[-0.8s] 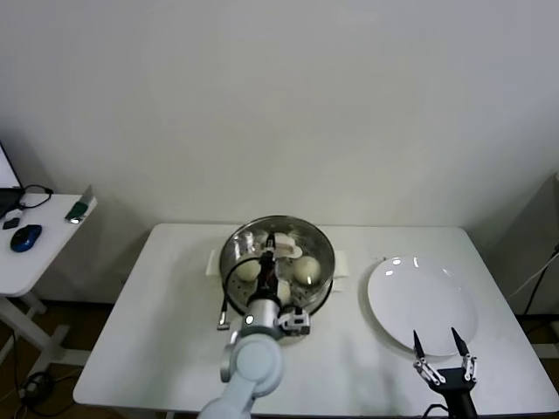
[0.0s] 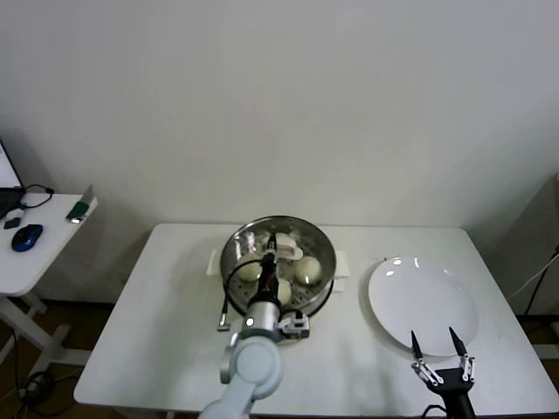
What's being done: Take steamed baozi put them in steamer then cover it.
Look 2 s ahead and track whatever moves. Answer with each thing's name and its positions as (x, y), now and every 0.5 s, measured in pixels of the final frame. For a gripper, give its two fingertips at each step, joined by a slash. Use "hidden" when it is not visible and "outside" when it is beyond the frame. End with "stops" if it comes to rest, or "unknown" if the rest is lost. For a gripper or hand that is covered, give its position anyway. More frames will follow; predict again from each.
robot's left gripper: (276, 234)/(276, 237) (272, 230)/(275, 247) (248, 226)/(265, 251) (174, 246)/(211, 264) (139, 294)/(179, 301)

